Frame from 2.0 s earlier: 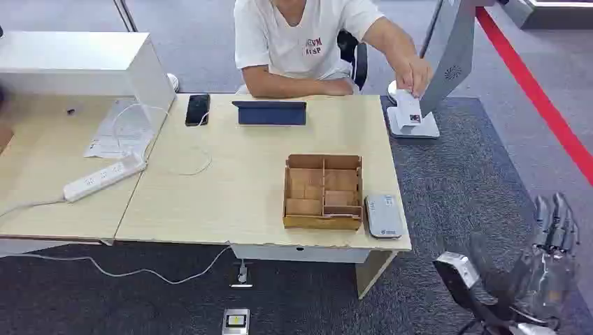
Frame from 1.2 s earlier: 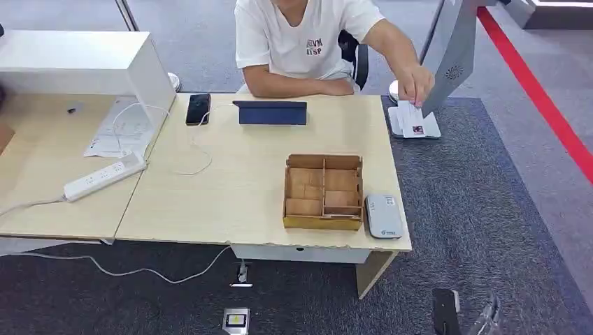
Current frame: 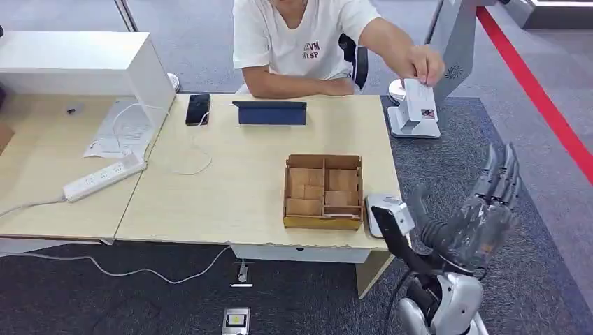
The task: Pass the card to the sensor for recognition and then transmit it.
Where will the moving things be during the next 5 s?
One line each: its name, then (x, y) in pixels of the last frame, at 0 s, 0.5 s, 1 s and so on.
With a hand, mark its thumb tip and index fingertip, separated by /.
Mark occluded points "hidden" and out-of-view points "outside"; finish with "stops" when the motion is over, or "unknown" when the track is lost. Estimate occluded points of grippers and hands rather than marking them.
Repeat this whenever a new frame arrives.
white ID card: (421, 100) (399, 126) (382, 161) (377, 169) (372, 177) (379, 186) (389, 195) (395, 202) (397, 206) (397, 200) (392, 199)
right robot hand: (419, 186)/(492, 144) (387, 189)/(426, 138) (380, 195)/(402, 145) (379, 194)/(393, 155) (377, 193)/(384, 165) (381, 192)/(389, 171) (387, 192)/(397, 178) (392, 193)/(404, 182) (397, 195)/(408, 182) (398, 187)/(407, 173) (393, 188)/(402, 174)
human hand on the right: (410, 77)/(423, 81) (390, 103)/(400, 108) (374, 140)/(382, 144) (371, 149)/(380, 153) (368, 158)/(377, 163) (367, 154)/(375, 158) (365, 146)/(373, 149) (364, 142)/(371, 145) stops

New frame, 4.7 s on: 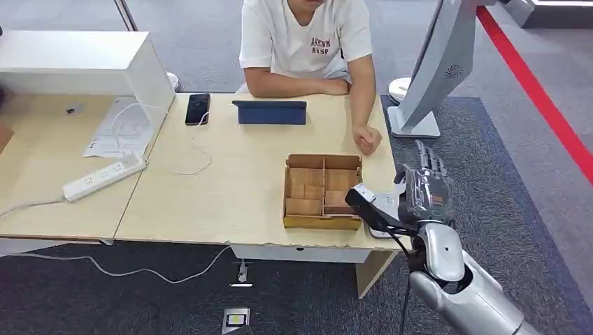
white ID card: (397, 194) (389, 202) (385, 210) (390, 214) (396, 212) (395, 206) (392, 206) (388, 212) stops
right robot hand: (397, 181)/(406, 167) (391, 192)/(400, 178) (388, 204)/(397, 190) (394, 210)/(402, 196) (401, 203)/(409, 189) (399, 196)/(406, 181) (396, 197)/(405, 182) (394, 207)/(404, 192) (394, 211)/(403, 197) stops

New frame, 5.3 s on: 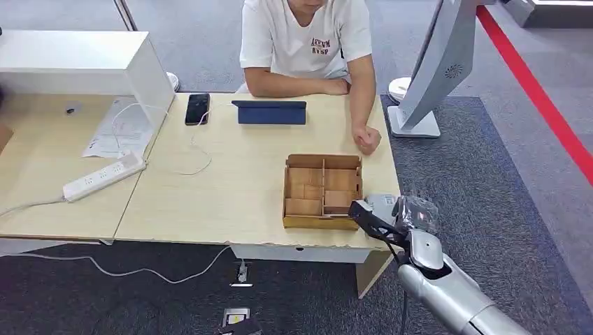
white ID card: (386, 215) (394, 209) (402, 196) (403, 157) (382, 134) (380, 129) (366, 148) (363, 154) stops
right robot hand: (394, 214)/(403, 200) (399, 205)/(410, 192) (403, 189)/(415, 178) (396, 152)/(409, 139) (378, 134)/(391, 114) (372, 151)/(398, 105) (349, 153)/(388, 101) (319, 213)/(353, 155) (321, 238)/(343, 179) (332, 251)/(340, 192) (334, 246)/(336, 192)
human hand on the right: (361, 143)/(369, 146) (361, 143)/(368, 146) (363, 140)/(370, 146) (373, 133)/(381, 142) (371, 134)/(383, 129) (373, 122)/(383, 123) (363, 140)/(372, 142) (361, 145)/(369, 148) stops

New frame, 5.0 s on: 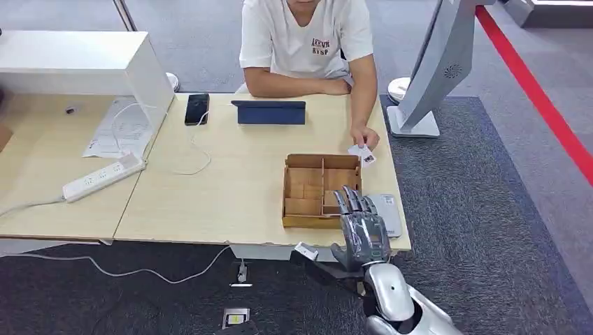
white ID card: (362, 155) (348, 146) (350, 151) stops
brown card: (341, 216) (341, 216) (341, 216) (341, 216) (341, 216) (341, 216) (339, 216) (338, 216) (339, 215) (341, 210) (342, 187)
right robot hand: (334, 246)/(336, 192) (337, 251)/(335, 195) (344, 243)/(338, 190) (348, 236)/(341, 184) (350, 232)/(345, 182) (353, 228)/(348, 180) (347, 225)/(341, 181) (341, 223)/(332, 183) (340, 220)/(335, 184) (340, 212)/(341, 182) (340, 185)/(342, 170)

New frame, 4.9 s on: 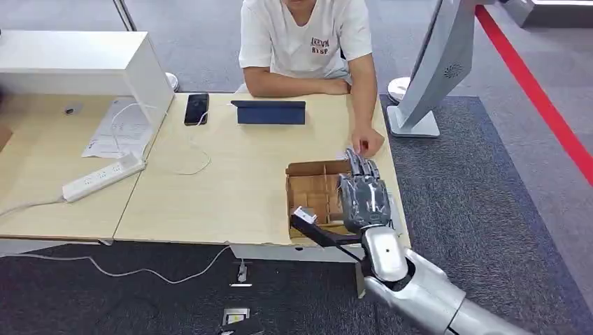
brown card: (343, 192) (339, 165) (337, 158) (350, 151) (349, 145) (327, 149) (325, 131) (342, 129) (339, 124) (337, 150) (337, 184)
right robot hand: (341, 192)/(341, 176) (337, 157)/(344, 145) (335, 149)/(342, 132) (346, 143)/(354, 130) (355, 155)/(357, 126) (351, 149)/(370, 99) (374, 147)/(411, 91) (534, 181)/(557, 155) outside outside outside
human hand on the left: (346, 82)/(350, 91) (347, 81)/(351, 91) (346, 81)/(350, 91) (347, 81)/(351, 91) (348, 81)/(353, 91) (347, 81)/(352, 91) (346, 81)/(351, 91) (348, 80)/(350, 91) (311, 68)/(323, 68) (311, 109)/(325, 109) (322, 163)/(335, 167)
human hand on the right: (357, 152)/(364, 155) (339, 126)/(359, 132) (323, 131)/(347, 134) (347, 136)/(358, 139) (347, 134)/(359, 139) (334, 142)/(342, 150) (331, 124)/(334, 140) (339, 125)/(343, 135) (342, 120)/(341, 132) (338, 122)/(337, 134) (332, 126)/(334, 138)

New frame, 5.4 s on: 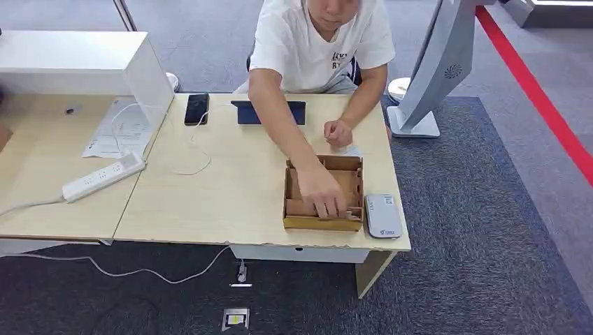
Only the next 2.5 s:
human hand on the left: (332, 207)/(344, 214) (339, 210)/(350, 222) (347, 213)/(356, 230) (316, 175)/(317, 186) (276, 127)/(267, 128) (244, 89)/(227, 82)
human hand on the right: (328, 130)/(331, 141) (328, 131)/(331, 141) (327, 132)/(331, 142) (336, 138)/(346, 149) (346, 146)/(365, 159) (355, 152)/(381, 167)

